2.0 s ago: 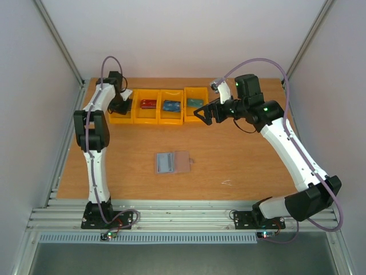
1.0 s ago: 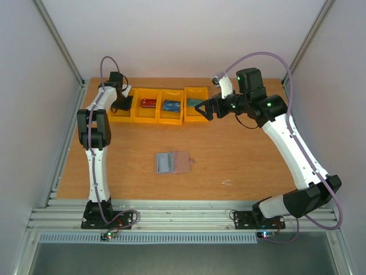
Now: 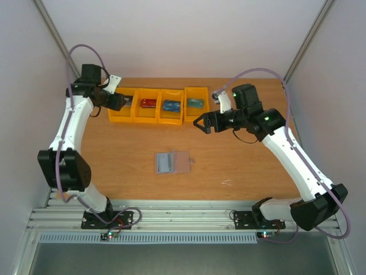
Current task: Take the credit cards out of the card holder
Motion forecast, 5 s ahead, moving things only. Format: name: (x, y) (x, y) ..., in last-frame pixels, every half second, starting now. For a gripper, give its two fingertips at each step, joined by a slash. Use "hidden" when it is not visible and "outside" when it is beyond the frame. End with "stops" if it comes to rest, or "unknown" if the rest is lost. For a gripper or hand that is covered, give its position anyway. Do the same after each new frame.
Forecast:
pink card holder with clear sleeves: (173, 162) (173, 162) (173, 162) (173, 162) (175, 162) (186, 160) (206, 159) (207, 159) (207, 160) (205, 161) (203, 162)
robot's left gripper: (114, 99)/(125, 103) (134, 129)/(144, 128) (142, 152)/(153, 148) (147, 158)/(157, 153) (155, 155)/(166, 151) (155, 145)/(168, 145) (155, 134)/(165, 139) (146, 146)/(161, 145) (144, 145)/(159, 145) (144, 144)/(159, 144) (155, 153)/(167, 153)
robot's right gripper: (195, 127)/(208, 116) (182, 147)/(198, 137) (174, 157)/(190, 149) (170, 161)/(181, 157) (179, 161)/(179, 161) (179, 148)/(179, 148) (181, 121)/(181, 121) (193, 148)/(203, 142) (193, 160)/(211, 153) (192, 159)/(206, 154) (191, 159)/(202, 155)

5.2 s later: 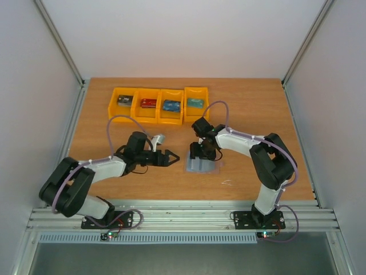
pink card holder with clear sleeves: (202, 163) (202, 161) (203, 158) (203, 154) (195, 143) (179, 128) (176, 125) (175, 125) (176, 130) (177, 136) (175, 141)
white card with black stripe: hidden hidden hidden hidden hidden hidden (172, 126) (169, 126) (171, 131) (171, 138) (169, 143)
robot's left gripper: (168, 158)/(179, 158) (180, 161)/(190, 162) (191, 162)/(195, 163) (195, 162)/(195, 162) (186, 146)/(186, 147) (169, 137)/(169, 138) (158, 134)/(158, 135) (159, 138)/(159, 139) (162, 141)/(162, 142) (161, 137)/(161, 148) (156, 135)/(156, 149)
robot's right gripper: (191, 160)/(201, 157) (193, 156)/(202, 155) (194, 151)/(203, 150) (195, 151)/(206, 149) (198, 136)/(213, 130) (178, 132)/(190, 120) (206, 122)/(221, 112) (188, 140)/(200, 117) (182, 131)/(182, 131) (182, 140)/(182, 140) (180, 144)/(180, 144)

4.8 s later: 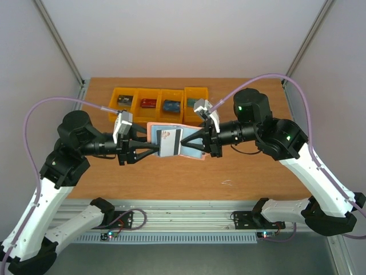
pink card holder with clear sleeves: (176, 141) (173, 142) (174, 144) (174, 143) (173, 142) (158, 123) (159, 132) stops
white card with black stripe: (170, 143) (167, 144) (167, 147) (168, 148) (166, 145) hidden (164, 135) hidden hidden hidden hidden
robot's left gripper: (157, 136)/(158, 148) (157, 134)/(157, 145) (154, 133)/(155, 145) (155, 132)/(156, 140) (165, 134)/(165, 142) (150, 123)/(151, 124) (146, 129)/(148, 131) (152, 130)/(153, 132) (157, 131)/(158, 132) stops
robot's right gripper: (182, 143)/(182, 143) (178, 144)/(178, 144) (179, 146)/(179, 146) (180, 147)/(180, 147) (177, 145)/(177, 145) (184, 144)/(192, 120) (178, 141)/(189, 120) (179, 143)/(188, 121) (172, 140)/(181, 119) (163, 141)/(172, 121) (158, 134)/(169, 117)

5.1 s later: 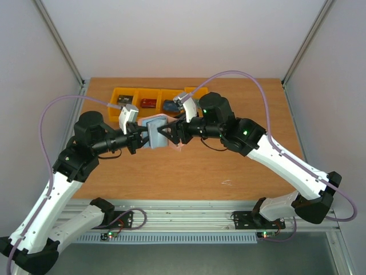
pink card holder with clear sleeves: (161, 132) (164, 132) (173, 134) (171, 137) (164, 136) (144, 128) (148, 131) (162, 130) (168, 130) (167, 130) (164, 132)
white card with black stripe: hidden (157, 135) (166, 136) hidden hidden hidden hidden (160, 133) (162, 135) (162, 136) (160, 137)
robot's left gripper: (157, 129)/(158, 130) (159, 129)/(160, 131) (158, 131)/(161, 144) (156, 130)/(158, 135) (151, 130)/(152, 131) (128, 125)/(129, 127) (142, 127)/(144, 128) (152, 126)/(153, 127) (157, 127)/(157, 128) (155, 129)/(155, 130) (154, 130)/(154, 132)
robot's right gripper: (160, 131)/(168, 119) (169, 125)/(169, 125) (176, 127)/(176, 127) (174, 132)/(174, 132) (178, 131)/(184, 122) (166, 140)/(170, 130) (149, 136)/(152, 130) (164, 133)/(167, 128) (171, 140)/(173, 135) (170, 139)/(170, 139) (167, 143)/(167, 140)

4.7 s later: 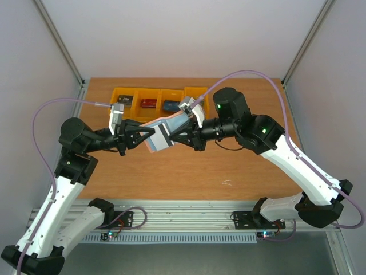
pink card holder with clear sleeves: (166, 131) (163, 132) (162, 137) (164, 141) (163, 138) (162, 134) (163, 133) (164, 132) (164, 133) (163, 134) (162, 136)
white card with black stripe: (161, 136) (159, 138) (160, 143) (162, 146) (163, 143) (162, 139) stops
robot's left gripper: (155, 128)/(155, 130) (154, 130)/(154, 132) (153, 131)/(153, 133) (155, 135)/(155, 136) (158, 136)/(157, 142) (158, 141)/(158, 142) (159, 140)/(158, 142) (159, 139)/(159, 141) (159, 140)/(159, 142) stops
robot's right gripper: (169, 138)/(169, 138) (166, 144)/(167, 139) (164, 144)/(164, 137) (158, 139)/(158, 138) (160, 138)/(160, 138) (161, 133)/(161, 132) (172, 136)/(173, 133) (171, 138)/(171, 135) (173, 136)/(173, 134) (170, 136)/(171, 134) (167, 137)/(167, 137)

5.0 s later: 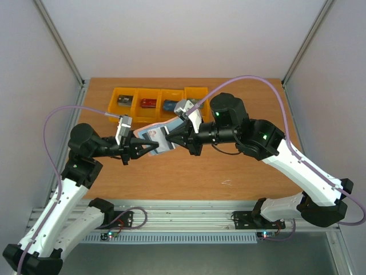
pink card holder with clear sleeves: (162, 136) (164, 136) (166, 136) (167, 144) (169, 153) (171, 161) (174, 164) stops
white card with black stripe: (162, 139) (166, 140) (168, 139) (181, 136) (196, 133) (203, 133) (198, 137) (187, 131) (177, 125) (175, 124) (172, 119)
robot's left gripper: (158, 142)/(158, 144) (158, 142)/(158, 144) (159, 143)/(158, 146) (158, 143)/(158, 144) (160, 151)/(160, 152) (164, 163)/(165, 164) (159, 160)/(170, 162) (158, 129)/(169, 141) (164, 118)/(163, 132) (171, 126)/(170, 130) (170, 126)/(170, 126)
robot's right gripper: (167, 137)/(167, 137) (171, 137)/(171, 137) (173, 138)/(173, 138) (177, 137)/(177, 137) (214, 126)/(214, 126) (205, 136)/(205, 136) (202, 137)/(202, 137) (193, 127)/(193, 127) (182, 124)/(182, 124) (180, 124)/(180, 124) (183, 128)/(183, 124)

